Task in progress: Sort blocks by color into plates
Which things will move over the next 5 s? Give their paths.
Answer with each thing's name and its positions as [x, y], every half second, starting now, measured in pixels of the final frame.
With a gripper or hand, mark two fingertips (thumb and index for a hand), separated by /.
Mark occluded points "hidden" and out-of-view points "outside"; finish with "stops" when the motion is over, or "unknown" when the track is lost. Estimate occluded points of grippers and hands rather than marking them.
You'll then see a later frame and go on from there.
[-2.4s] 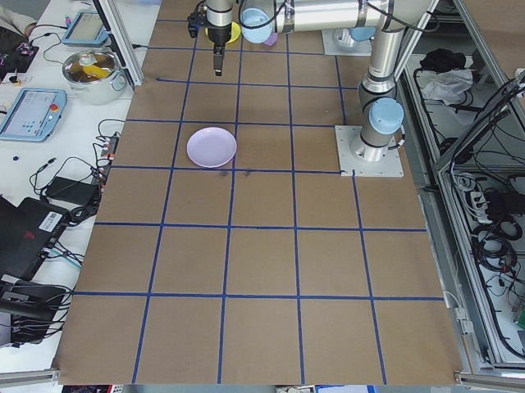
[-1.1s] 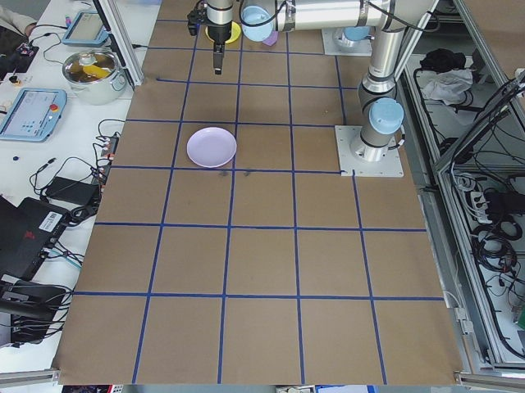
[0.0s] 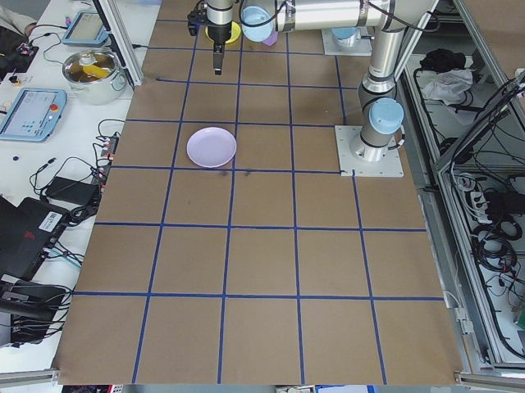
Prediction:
purple block: [269, 37] [269, 37] [269, 37] [269, 37] [269, 37] [269, 37] [269, 37] [269, 37] [267, 39] [266, 45] [265, 69]
right gripper: outside outside outside outside outside outside outside outside outside [265, 47]/[266, 41] [265, 70]/[264, 64]

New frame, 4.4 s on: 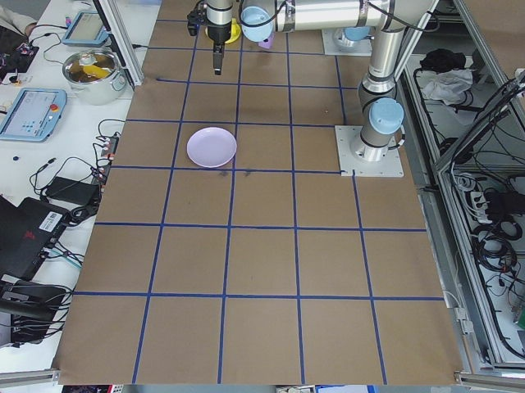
purple block: [266, 40] [265, 64] [264, 87] [260, 93] stops
left gripper: [217, 75]/[217, 70] [218, 75]/[218, 70] [219, 76]/[219, 71] [219, 76]/[219, 71] [220, 76]/[220, 71] [230, 78]/[231, 73] [239, 81]/[242, 76] [246, 87]/[251, 80] [251, 91]/[257, 84] [254, 94]/[260, 87] [257, 97]/[263, 90]
right gripper: [265, 42]/[266, 36] [265, 65]/[265, 59] [264, 89]/[264, 82] [262, 91]/[261, 84] [259, 88]/[258, 83] outside outside outside outside outside outside
human hand: [29, 33]/[34, 26] [28, 33]/[34, 27] [28, 33]/[34, 27] [17, 40]/[23, 38] [5, 47]/[11, 50] stops

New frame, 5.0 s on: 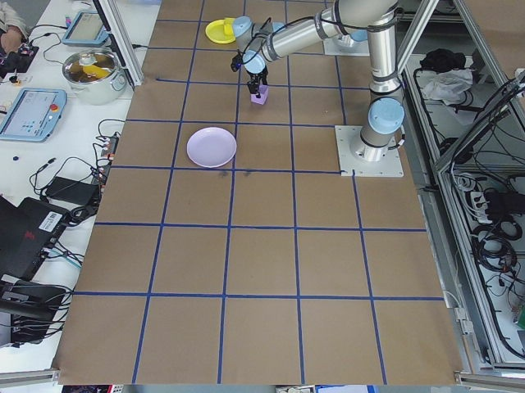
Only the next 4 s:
purple block: [259, 95] [245, 91] [230, 87] [219, 105] [210, 128] [210, 135] [212, 139] stops
left gripper: [257, 97]/[263, 90] [243, 93]/[248, 86] [229, 89]/[233, 82] [219, 108]/[222, 100] [209, 132]/[211, 123] [207, 125]/[209, 116] [207, 112]/[207, 104] [211, 95]/[211, 88] [220, 72]/[220, 67]
human hand: [4, 47]/[9, 53] [4, 47]/[9, 53] [4, 47]/[9, 52] [12, 42]/[17, 44] [22, 36]/[28, 33] outside outside outside outside

